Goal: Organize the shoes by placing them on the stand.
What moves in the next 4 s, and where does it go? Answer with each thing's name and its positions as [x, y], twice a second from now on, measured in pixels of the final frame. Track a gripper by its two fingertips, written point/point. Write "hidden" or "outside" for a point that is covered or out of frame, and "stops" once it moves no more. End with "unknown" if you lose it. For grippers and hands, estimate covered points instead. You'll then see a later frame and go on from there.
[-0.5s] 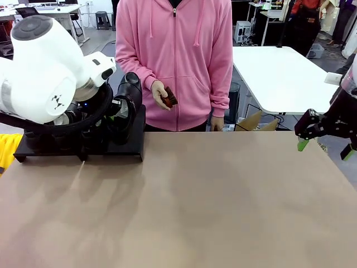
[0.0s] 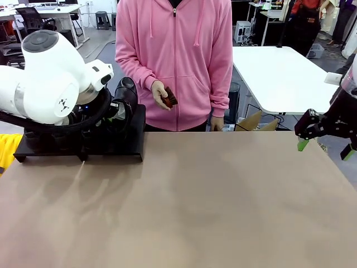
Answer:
black leather shoe: [122, 111] [122, 115] [123, 119] [123, 123] stops
robot's left gripper: [109, 119]/[108, 119] [112, 124]/[111, 124] [112, 127]/[111, 127] [115, 127]/[107, 128] [120, 122]/[106, 122] [124, 113]/[109, 114] [123, 118]/[108, 119] stops

